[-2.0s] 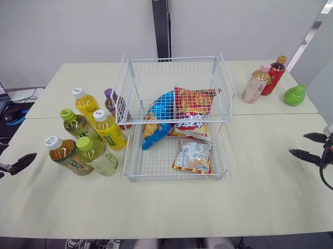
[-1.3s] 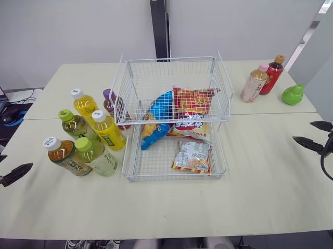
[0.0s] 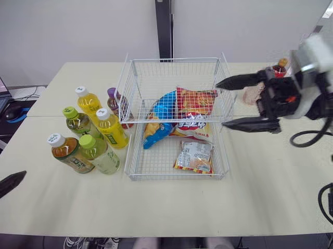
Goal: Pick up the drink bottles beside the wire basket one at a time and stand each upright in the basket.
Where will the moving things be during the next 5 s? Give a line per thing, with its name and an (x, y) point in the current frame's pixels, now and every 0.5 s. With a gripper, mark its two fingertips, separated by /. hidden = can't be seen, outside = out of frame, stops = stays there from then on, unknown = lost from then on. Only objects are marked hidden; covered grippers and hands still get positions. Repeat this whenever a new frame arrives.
amber tea bottle with white cap: (69, 157) (69, 157) (69, 157) (67, 158) (44, 134) (64, 103) (122, 79) (180, 54) (206, 52) (203, 53) (203, 53)
left gripper: (0, 165)/(26, 171) (22, 145)/(49, 149) (42, 132)/(68, 138) (53, 133)/(70, 137) (32, 105)/(44, 109) (56, 69)/(68, 75) (120, 44)/(132, 50) (184, 19)/(196, 25) (215, 17)/(226, 24) (190, 0)/(209, 5) (78, 0)/(99, 19)
right gripper: (216, 86)/(222, 123) (211, 99)/(217, 135) (209, 104)/(215, 139) (208, 99)/(214, 136) (213, 88)/(217, 124) (226, 80)/(224, 114) (240, 76)/(231, 107) (255, 71)/(237, 100) (257, 78)/(238, 105) (261, 73)/(241, 102) (237, 73)/(229, 107)

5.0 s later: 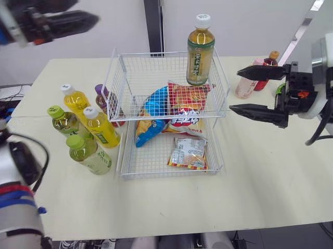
amber tea bottle with white cap: (203, 53) (203, 53) (203, 53) (203, 53) (203, 53) (203, 53) (203, 53) (203, 53) (200, 54) (196, 54) (195, 54)
green tea bottle with green cap: (79, 126) (79, 126) (79, 126) (79, 126) (79, 126) (75, 125) (62, 104) (77, 24) (113, 35) (148, 47) (170, 54)
left gripper: (78, 0)/(99, 19) outside (5, 131)/(33, 135) (33, 116)/(57, 120) (48, 101)/(72, 105) (57, 102)/(69, 105) (44, 81)/(56, 83) (50, 1)/(63, 2) (94, 4)/(109, 11) (138, 8)/(155, 21) (130, 6)/(150, 23)
right gripper: (237, 73)/(229, 107) (220, 74)/(218, 108) (200, 81)/(198, 119) (196, 91)/(193, 129) (198, 95)/(196, 132) (201, 94)/(199, 131) (214, 82)/(209, 119) (230, 71)/(222, 107) (237, 70)/(226, 105) (244, 68)/(230, 103) (246, 67)/(231, 101)

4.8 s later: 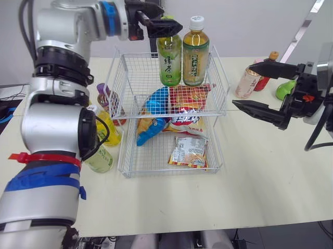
yellow juice bottle with white cap: (85, 105) (85, 105) (85, 105) (85, 105) (85, 105) (85, 105) (70, 96) (46, 81) (86, 50) (124, 29) (138, 49)
left gripper: (164, 10)/(183, 26) (79, 0)/(100, 17) (38, 69)/(62, 79) (22, 106)/(47, 111) (44, 95)/(64, 100) (66, 85)/(82, 88) (60, 70)/(73, 73) (35, 52)/(47, 56) (79, 23)/(92, 25) (123, 0)/(135, 0) (140, 12)/(153, 18)
right gripper: (249, 67)/(232, 102) (242, 66)/(229, 101) (216, 76)/(206, 110) (200, 82)/(192, 115) (199, 81)/(190, 115) (198, 81)/(188, 115) (201, 79)/(191, 114) (208, 75)/(197, 111) (217, 72)/(205, 107) (225, 70)/(212, 103) (226, 69)/(212, 103)

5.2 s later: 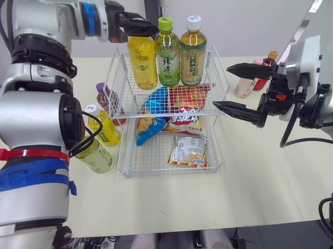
pale green plum tea bottle: (96, 153) (96, 153) (96, 153) (96, 153) (96, 153) (94, 152) (74, 133) (53, 114) (57, 63) (120, 30) (177, 54)
left gripper: (146, 20)/(159, 29) (113, 6)/(131, 19) (41, 22)/(65, 34) (19, 89)/(43, 100) (47, 106)/(73, 114) (71, 121)/(99, 126) (51, 100)/(73, 106) (31, 80)/(47, 85) (21, 69)/(33, 75) outside (180, 10)/(192, 18)
right gripper: (226, 69)/(213, 102) (225, 70)/(212, 104) (217, 72)/(209, 108) (199, 88)/(203, 128) (196, 94)/(203, 134) (193, 99)/(203, 139) (198, 94)/(206, 134) (202, 89)/(208, 128) (212, 86)/(215, 125) (228, 86)/(226, 122) (238, 84)/(231, 117)

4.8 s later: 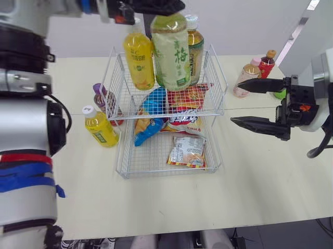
pale green plum tea bottle: (172, 48) (184, 61) (194, 71) stops
left gripper: (173, 0)/(185, 6) (189, 22)/(200, 32) (195, 31)/(207, 45) (153, 10)/(169, 26) (68, 57)/(92, 71) (25, 88)/(52, 99) (43, 93)/(71, 102) (62, 99)/(89, 106) (80, 103)/(102, 107) (97, 104)/(109, 107) (96, 104)/(108, 107)
right gripper: (237, 85)/(231, 119) (240, 82)/(231, 115) (243, 80)/(232, 112) (241, 79)/(231, 113) (225, 84)/(220, 121) (213, 90)/(210, 127) (206, 97)/(202, 133) (198, 104)/(194, 140) (194, 108)/(189, 143) (194, 107)/(189, 142) (195, 105)/(189, 140)

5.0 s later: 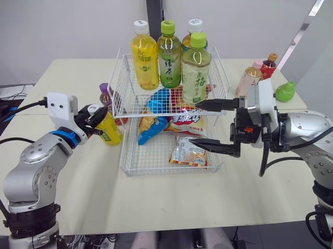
yellow bottle with green label patch: (107, 127) (73, 80) (74, 35) (124, 43) (158, 68) (164, 71) stops
left gripper: (96, 104)/(108, 107) (57, 43)/(70, 48) (33, 6)/(47, 12) outside (160, 32)/(171, 41) (163, 29)/(175, 43) (125, 20)/(140, 40) (61, 46)/(83, 62) (60, 90)/(82, 98) (93, 80)/(113, 86) (106, 81)/(116, 85)
right gripper: (195, 105)/(189, 140) (218, 83)/(210, 120) (235, 75)/(227, 114) (240, 77)/(233, 115) (242, 74)/(233, 111) (241, 76)/(233, 113) (236, 79)/(229, 117) (218, 91)/(211, 129) (200, 104)/(191, 141) (198, 95)/(188, 129) (198, 93)/(187, 125)

